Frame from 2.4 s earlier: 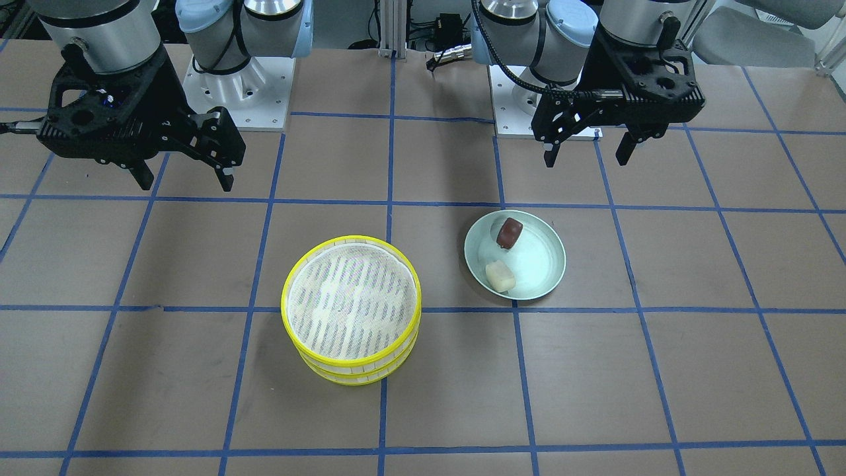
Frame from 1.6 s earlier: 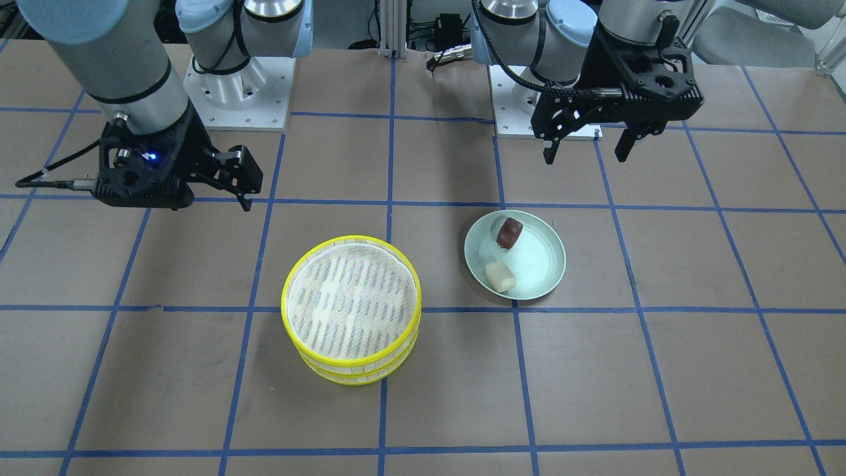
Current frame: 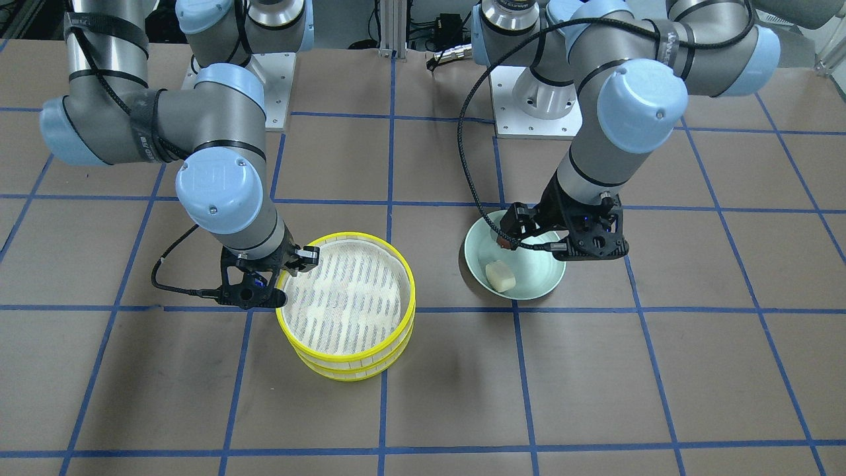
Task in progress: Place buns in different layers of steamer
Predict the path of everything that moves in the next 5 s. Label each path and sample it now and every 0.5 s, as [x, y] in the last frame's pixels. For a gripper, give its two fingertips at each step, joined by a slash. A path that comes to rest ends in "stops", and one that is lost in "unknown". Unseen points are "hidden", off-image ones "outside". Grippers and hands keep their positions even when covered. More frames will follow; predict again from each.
yellow-rimmed steamer layer: [346, 300] [342, 294] [321, 287] [263, 278] [235, 272] [220, 268] [221, 266] [249, 267] [285, 269] [321, 270] [338, 274]
white bun: [500, 275] hidden hidden hidden hidden hidden [381, 283] hidden hidden hidden hidden
robot's left gripper: [567, 248]/[514, 249] [549, 281]/[500, 282] [536, 293]/[490, 294] [521, 291]/[488, 292] [508, 289]/[502, 289] [490, 296]/[485, 297] [406, 295]/[403, 295] [374, 292]/[368, 292] [391, 290]/[356, 290] [469, 285]/[418, 286] [540, 266]/[490, 264]
robot's right gripper: [292, 275]/[272, 273] [283, 276]/[277, 275] [253, 281]/[247, 280] [182, 270]/[176, 270] [141, 266]/[135, 266] [140, 265]/[135, 265] [142, 264]/[136, 264] [144, 263]/[138, 263] [157, 262]/[151, 262] [233, 261]/[228, 261] [284, 267]/[280, 267]

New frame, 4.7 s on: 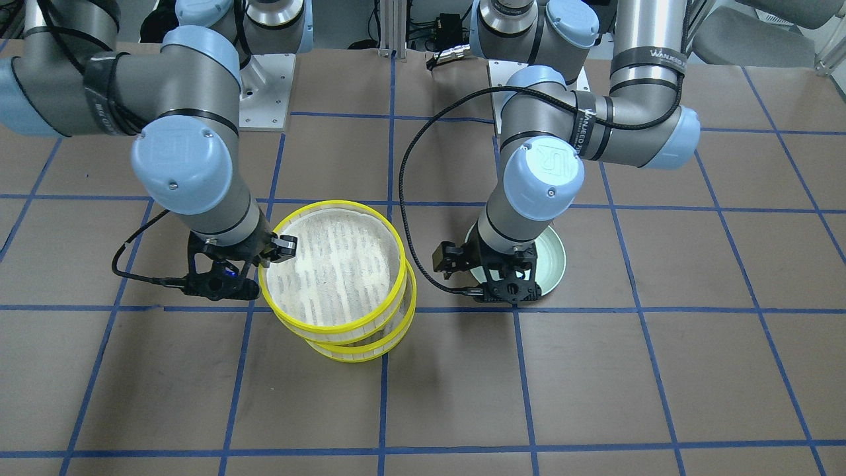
yellow-rimmed steamer layer: [333, 271] [340, 276] [348, 280] stops
brown bun: hidden hidden hidden [509, 233] hidden hidden hidden hidden [460, 264] hidden hidden
robot's left gripper: [497, 280]/[446, 280] [546, 258]/[496, 254] [536, 237]/[491, 231] [534, 234]/[491, 228] [535, 237]/[493, 231] [520, 237]/[500, 235] [515, 246]/[510, 246] [514, 257]/[509, 257] [456, 255]/[452, 255] [372, 262]/[368, 262] [370, 260]/[344, 259]
robot's right gripper: [260, 263]/[255, 262] [286, 270]/[281, 269] [283, 275]/[278, 275] [281, 276]/[276, 275] [282, 274]/[277, 274] [288, 274]/[269, 272] [289, 272]/[228, 267] [272, 218]/[202, 212] [270, 169]/[198, 163] [268, 153]/[196, 149] [268, 153]/[196, 150]

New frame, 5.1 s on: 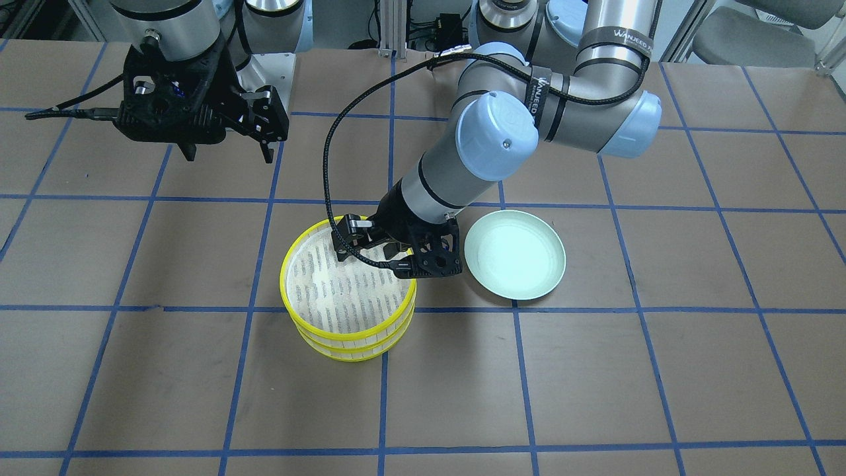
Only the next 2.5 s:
robot's left gripper: [379, 259]/[343, 258] [475, 259]/[420, 257] [574, 206]/[512, 206] [604, 155]/[539, 156] [591, 145]/[525, 140] [590, 149]/[524, 144]

